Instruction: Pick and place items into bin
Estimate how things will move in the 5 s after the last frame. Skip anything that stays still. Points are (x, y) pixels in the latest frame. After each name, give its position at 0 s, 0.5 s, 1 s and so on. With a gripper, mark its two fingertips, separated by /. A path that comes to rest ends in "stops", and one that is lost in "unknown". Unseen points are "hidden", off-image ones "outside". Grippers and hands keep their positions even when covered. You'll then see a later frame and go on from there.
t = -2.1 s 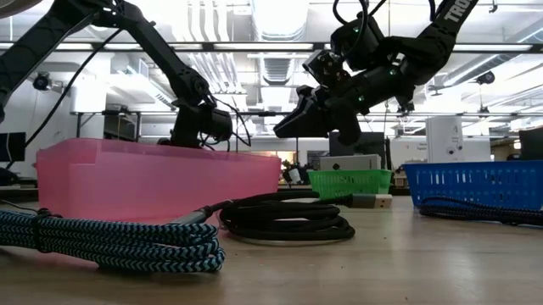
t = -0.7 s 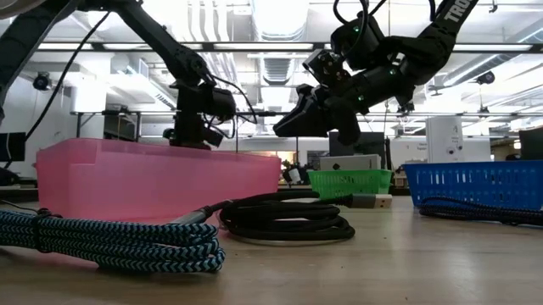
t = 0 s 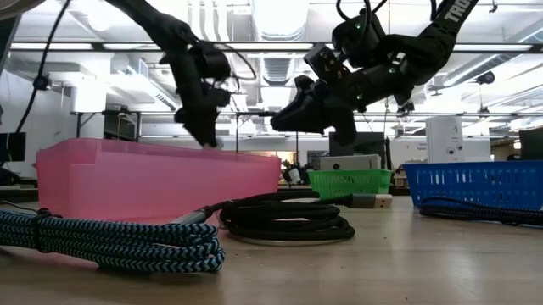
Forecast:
white charger block: (213, 148) (236, 122) (239, 120) (244, 116) (247, 112) (250, 108) (253, 105) (255, 103) (255, 103) (255, 104) (261, 110)
robot's left gripper: (207, 146)/(212, 144) (231, 124)/(234, 119) (235, 122)/(236, 117) (241, 119)/(240, 113) (243, 118)/(241, 113) (248, 111)/(247, 106) (251, 108)/(248, 103) (253, 106)/(251, 101) (255, 105)/(251, 101) (254, 106)/(251, 101) (244, 106)/(241, 101)
robot's right gripper: (271, 127)/(270, 125) (265, 105)/(265, 100) (263, 105)/(263, 89) (259, 110)/(256, 94) (258, 108)/(252, 92) (259, 113)/(252, 96) (259, 114)/(252, 96) (258, 111)/(250, 93) (257, 110)/(251, 95) (256, 108)/(253, 99) (261, 113)/(258, 105)

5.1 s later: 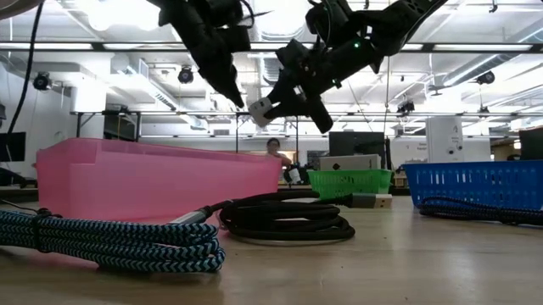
white charger block: (262, 112) (291, 91) (339, 98) (387, 105) (408, 126) (423, 150) (436, 168) hidden hidden hidden hidden
robot's left gripper: (241, 103)/(239, 100) (231, 88)/(233, 88) (225, 86)/(228, 88) (225, 87)/(229, 88) (225, 91)/(228, 93) (225, 91)/(228, 93) (225, 91)/(228, 93) (225, 91)/(228, 93) (227, 83)/(229, 85) (194, 26)/(192, 19) (170, 40)/(168, 31)
robot's right gripper: (264, 115)/(261, 108) (291, 92)/(289, 91) (343, 71)/(339, 76) (390, 98)/(388, 105) (426, 134)/(425, 137) (437, 162)/(436, 164) (435, 169)/(434, 170) (432, 168)/(431, 171) (409, 131)/(410, 142) (417, 130)/(413, 139) (430, 125)/(427, 135)

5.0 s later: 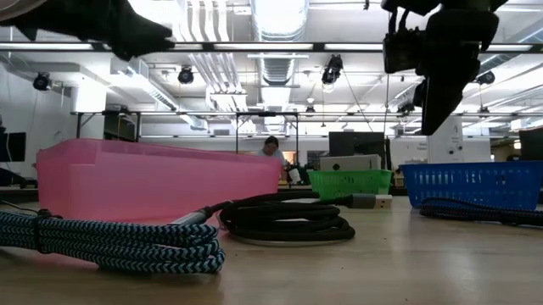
robot's left gripper: (170, 40)/(168, 31) (168, 40)/(168, 31) (168, 42)/(167, 29) (167, 33)/(166, 18) (168, 27)/(168, 12) (169, 28)/(169, 14) (176, 39)/(177, 26) (178, 35)/(179, 21) (178, 35)/(179, 21) (178, 35)/(179, 22) (179, 41)/(181, 27)
robot's right gripper: (430, 125)/(427, 135) (480, 107)/(475, 125) outside outside outside outside outside outside outside outside outside

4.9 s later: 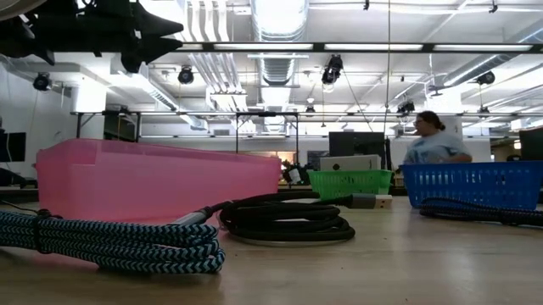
red charger block: hidden hidden hidden hidden hidden (487, 115) (471, 133) (491, 160) (493, 168) (495, 181) (497, 189)
robot's left gripper: (178, 39)/(180, 25) (185, 49)/(187, 36) (185, 42)/(187, 29) (189, 40)/(191, 27) (190, 40)/(193, 27) (189, 39)/(192, 27) (190, 41)/(193, 31) stops
robot's right gripper: outside outside outside outside outside/(533, 83) (488, 113)/(476, 116) (471, 126)/(462, 129) (493, 156)/(484, 157) (497, 163)/(487, 164) stops

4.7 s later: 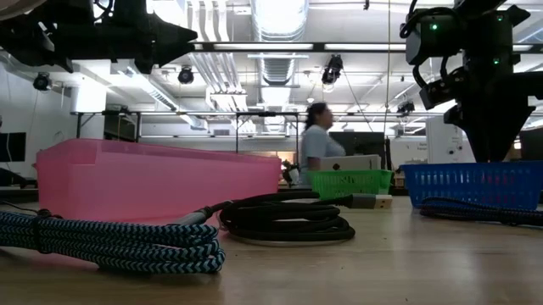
dark blue braided cable: (496, 213) (496, 213) (496, 213) (496, 213) (496, 213) (496, 213) (496, 213) (496, 213) (475, 201) (453, 190) (431, 179)
black coiled USB cable: (287, 218) (287, 218) (287, 218) (287, 218) (287, 218) (287, 218) (287, 218) (287, 218) (282, 216) (277, 214) (272, 213)
robot's right gripper: (497, 163)/(485, 164) (481, 152)/(471, 154) (446, 130)/(446, 137) (458, 111)/(456, 124) (490, 138)/(492, 148) (508, 154)/(505, 158) (534, 195)/(529, 190) outside outside outside (442, 190)/(441, 190)

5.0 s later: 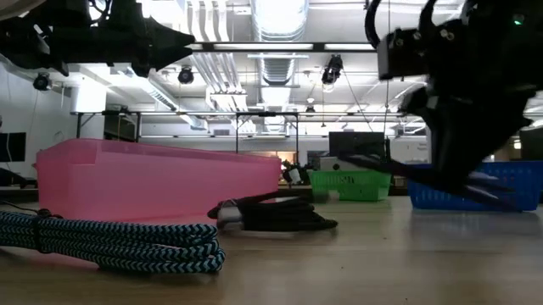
dark blue braided cable: (431, 179) (315, 77) (269, 77) (254, 49) (243, 47) (241, 51) (247, 63) (249, 68) (249, 68) (242, 73) (224, 78)
robot's left gripper: (188, 46)/(191, 36) (190, 51)/(193, 41) (193, 53)/(194, 43) (197, 35)/(189, 23) (212, 43)/(205, 32) (220, 32)/(215, 21) (242, 37)/(239, 26) (241, 37)/(241, 30) (241, 37)/(241, 36) (239, 37)/(239, 36) (225, 41)/(225, 40)
robot's right gripper: (442, 190)/(441, 190) (330, 111)/(330, 111) (270, 102)/(270, 102) (249, 66)/(249, 67) (235, 54)/(235, 54) (240, 66)/(240, 66) (245, 77)/(245, 77) (246, 80)/(246, 80) (246, 79)/(246, 79) (249, 88)/(249, 89) (265, 116)/(267, 116)

